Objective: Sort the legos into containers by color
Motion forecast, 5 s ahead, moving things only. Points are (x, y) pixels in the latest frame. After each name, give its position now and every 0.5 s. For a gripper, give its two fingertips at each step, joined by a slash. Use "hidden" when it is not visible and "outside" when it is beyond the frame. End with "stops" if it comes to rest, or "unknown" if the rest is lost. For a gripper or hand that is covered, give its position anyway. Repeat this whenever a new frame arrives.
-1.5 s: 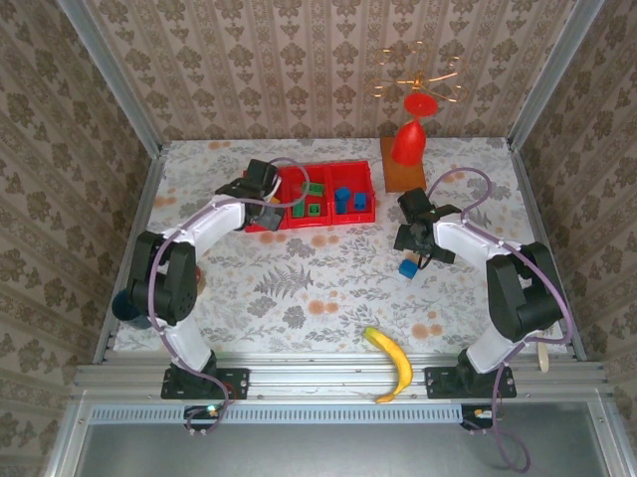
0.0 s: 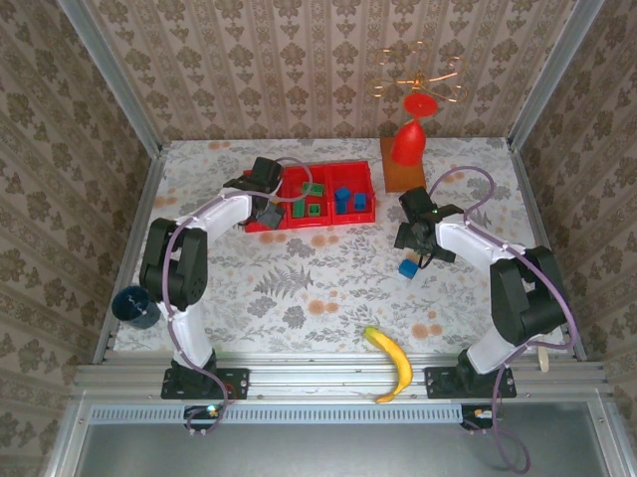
robot's left gripper: (240, 201)/(270, 217) (240, 200)/(270, 215) (223, 192)/(259, 202) (208, 211)/(246, 213) (195, 216)/(233, 211) (192, 217)/(230, 211) (193, 216)/(231, 210) (193, 218)/(230, 211) (192, 219)/(229, 211) (190, 220)/(227, 211) (187, 221)/(224, 211)
robot's right gripper: (409, 243)/(443, 252) (409, 242)/(443, 252) (411, 243)/(442, 252) (416, 249)/(438, 256) (416, 251)/(431, 256) (418, 250)/(427, 253) (406, 244)/(416, 246) (346, 210)/(356, 209) (314, 192)/(323, 190) (302, 189)/(321, 184) (324, 209)/(350, 204)

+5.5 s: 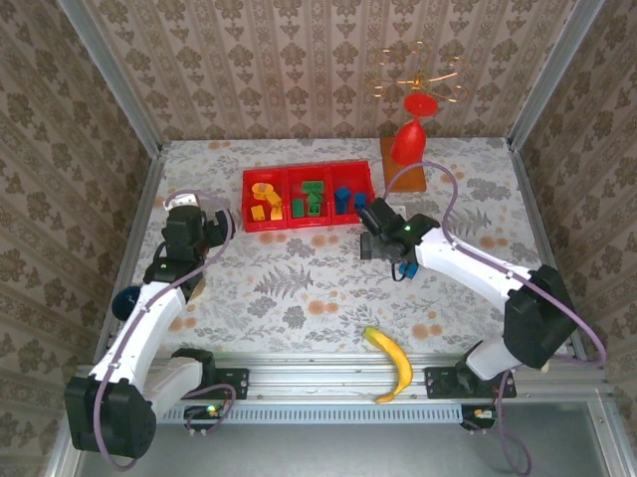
blue square lego brick: (408, 268) (408, 268) (408, 268) hidden hidden hidden hidden hidden (345, 197) stops
robot's right gripper: (372, 247)/(406, 247) (397, 261)/(433, 268) (395, 264)/(425, 274) (396, 266)/(419, 274) (397, 266)/(414, 271) (383, 254)/(398, 257) (366, 216)/(380, 216) (352, 193)/(367, 192) (347, 185)/(366, 183) (350, 188)/(370, 185) (366, 193)/(390, 192)

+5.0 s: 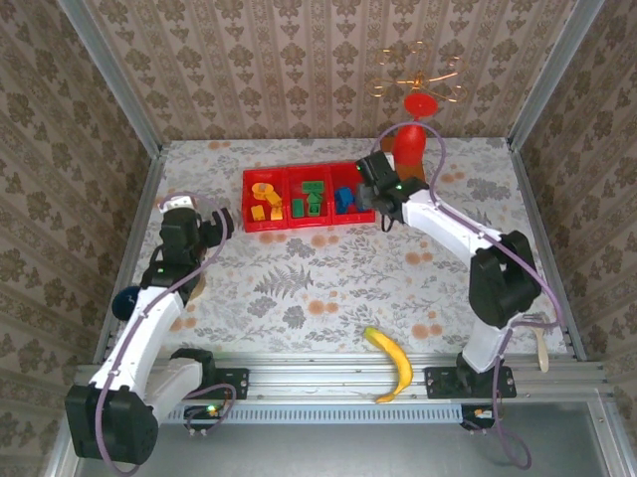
robot's left gripper: (183, 225)/(219, 213) (181, 236)/(217, 224) (181, 243)/(218, 234) (174, 234)/(211, 229) (180, 229)/(216, 227) (198, 223)/(231, 226) stops
robot's right gripper: (367, 194)/(391, 192) (402, 215)/(441, 219) (444, 232)/(481, 246) (450, 229)/(487, 241) (456, 224)/(493, 235) (452, 222)/(489, 230) (449, 218)/(485, 226) (438, 217)/(473, 221) (429, 224)/(462, 225) (421, 220)/(454, 218) (421, 220)/(454, 218)

